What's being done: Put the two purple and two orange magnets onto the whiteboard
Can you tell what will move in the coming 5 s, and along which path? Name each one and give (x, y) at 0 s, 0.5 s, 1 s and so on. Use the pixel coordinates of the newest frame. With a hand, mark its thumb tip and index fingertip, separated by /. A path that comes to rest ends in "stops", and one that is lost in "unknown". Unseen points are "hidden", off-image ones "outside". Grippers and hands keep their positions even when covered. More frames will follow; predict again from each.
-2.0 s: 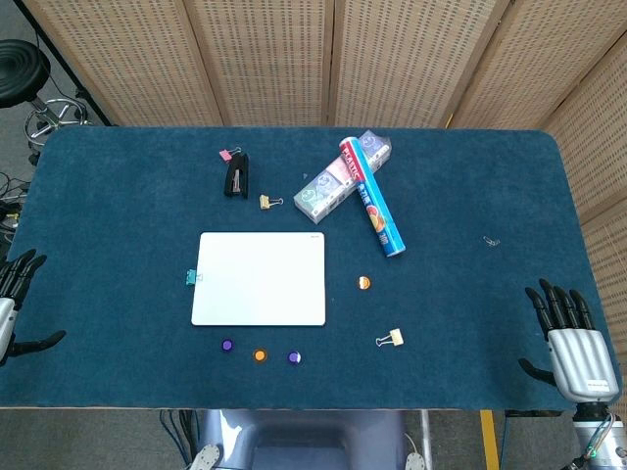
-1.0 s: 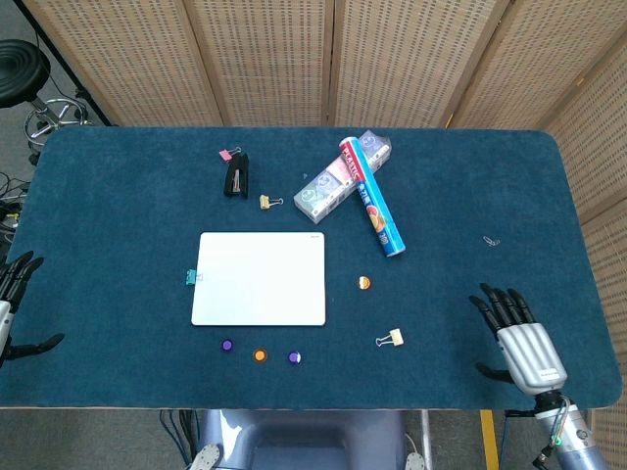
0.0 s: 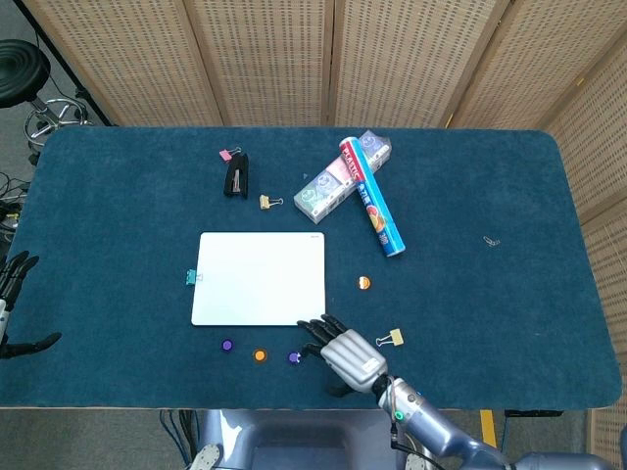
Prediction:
purple magnet: (295, 357) hidden (295, 357) (295, 357) (295, 357) (295, 360) (294, 359) (293, 342) (297, 317) (296, 309) (296, 308)
right robot hand: (326, 389)/(301, 355) (291, 381)/(266, 353) (298, 367)/(277, 339) (302, 369)/(285, 346) (304, 366)/(290, 347) (302, 366)/(291, 351) (300, 364)/(291, 350) (299, 348)/(291, 333) (302, 324)/(297, 308) (304, 315)/(295, 294) (331, 315)/(312, 286)

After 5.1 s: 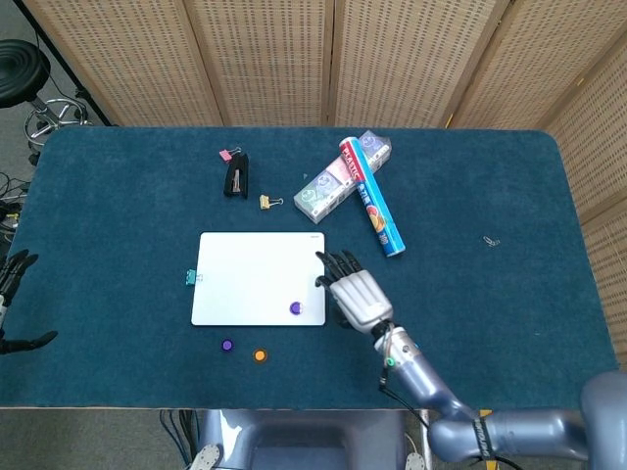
purple magnet: (227, 345) (227, 345) (227, 345) (227, 345) (227, 345) (227, 345) (227, 345) (227, 345) (230, 338) (237, 324) (249, 307)
left robot hand: (58, 332)/(38, 256) (100, 343)/(107, 278) (152, 353)/(173, 310) (191, 355)/(212, 326) (209, 355)/(226, 332) (217, 354)/(232, 336) (222, 354)/(234, 337) (224, 352)/(233, 338) (227, 345)/(235, 332) (233, 331)/(241, 318) (246, 316)/(254, 301)
right robot hand: (338, 315)/(316, 285) (428, 329)/(414, 299) (490, 344)/(482, 311) (506, 349)/(500, 314) (509, 347)/(503, 313) (511, 347)/(504, 313) (512, 347)/(505, 313) (513, 346)/(506, 314) (513, 346)/(507, 316) (515, 346)/(509, 319) (519, 344)/(514, 319)

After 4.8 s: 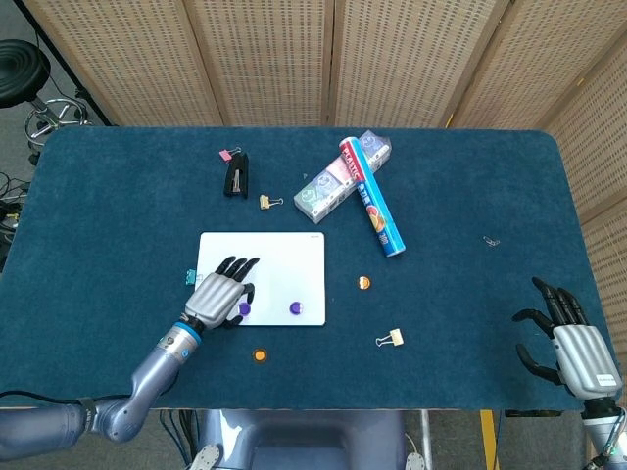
purple magnet: (244, 308) (256, 305) stops
left robot hand: (241, 317)/(249, 303) (254, 313)/(262, 298) (256, 313)/(269, 281) (191, 308)/(206, 244) (120, 326)/(114, 255) (103, 335)/(94, 262) stops
right robot hand: (518, 345)/(512, 319) (520, 343)/(515, 318) (519, 344)/(514, 318) (496, 343)/(487, 308) (417, 318)/(401, 288) (380, 297)/(364, 271) (370, 292)/(356, 270) (369, 292)/(355, 272) (367, 292)/(354, 273) (368, 292)/(356, 275) (371, 291)/(361, 275)

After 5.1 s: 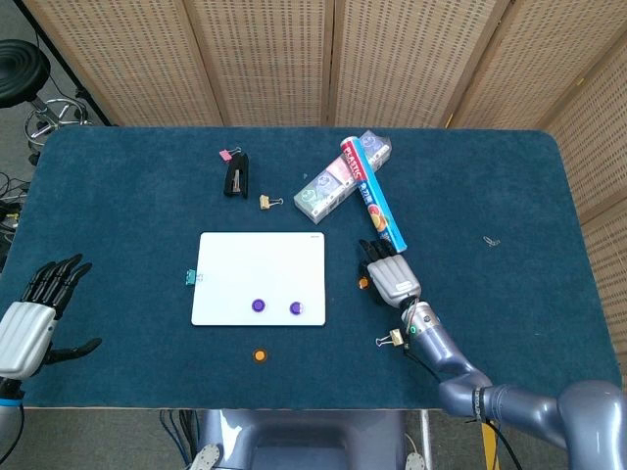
orange magnet: (364, 283) (364, 283) (362, 284) (356, 284) (334, 282) (316, 284) (309, 285) stops
left robot hand: (102, 340)/(92, 264) (102, 340)/(93, 265) (102, 341)/(93, 265) (104, 343)/(95, 267) (103, 344)/(94, 267) (101, 343)/(90, 266) (98, 342)/(87, 265) (97, 342)/(85, 264) (97, 342)/(85, 264) (118, 352)/(124, 280) (165, 365)/(195, 311)
right robot hand: (371, 291)/(362, 275) (370, 290)/(362, 275) (368, 290)/(360, 277) (362, 290)/(355, 277) (340, 289)/(331, 275) (321, 291)/(313, 277) (314, 292)/(306, 278) (312, 294)/(303, 275) (312, 291)/(302, 270) (388, 281)/(376, 258) (465, 300)/(454, 274)

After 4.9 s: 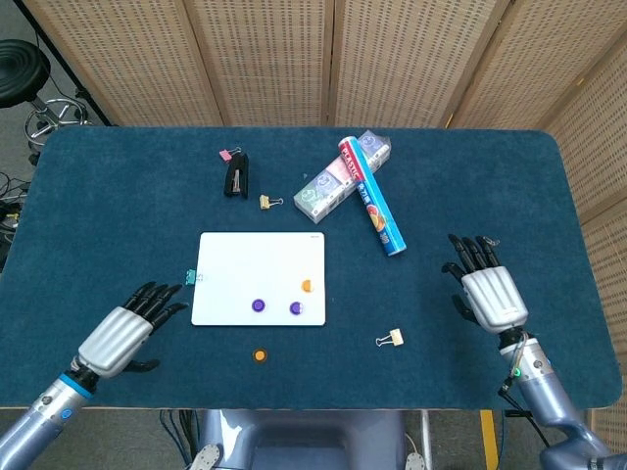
orange magnet: (260, 355) (260, 355) (260, 355) (260, 355) (260, 355) (260, 355) (260, 355) (260, 355) (260, 354) (259, 350) (261, 317)
left robot hand: (159, 362)/(188, 306) (188, 374)/(220, 330) (213, 372)/(238, 339) (237, 370)/(259, 346) (247, 368)/(267, 346) (251, 366)/(269, 346) (254, 365)/(269, 348) (256, 364)/(268, 350) (256, 362)/(266, 350) (256, 357)/(265, 347) (258, 326)/(267, 312)
right robot hand: (455, 296)/(443, 270) (505, 319)/(497, 291) (524, 324)/(518, 294) stops

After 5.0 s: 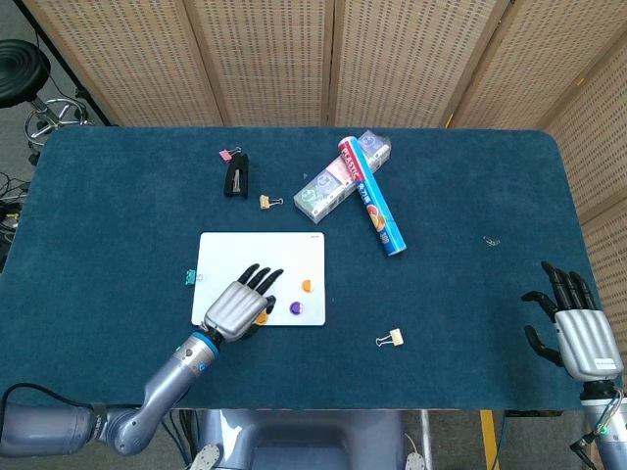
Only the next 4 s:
orange magnet: (261, 317) (267, 288) (278, 280) stops
left robot hand: (258, 326)/(267, 312) (264, 296)/(273, 283) (274, 289)/(285, 274) (274, 285)/(283, 272) (274, 286)/(283, 273) (272, 285)/(287, 263) (218, 282)/(232, 235) (150, 302)/(153, 236) (96, 335)/(85, 263)
right robot hand: (527, 327)/(521, 298) (527, 325)/(522, 297) (533, 322)/(528, 295) (535, 322)/(531, 294) (535, 322)/(530, 294) (534, 322)/(530, 295) (528, 324)/(523, 290) (524, 331)/(525, 281) (521, 341)/(533, 270)

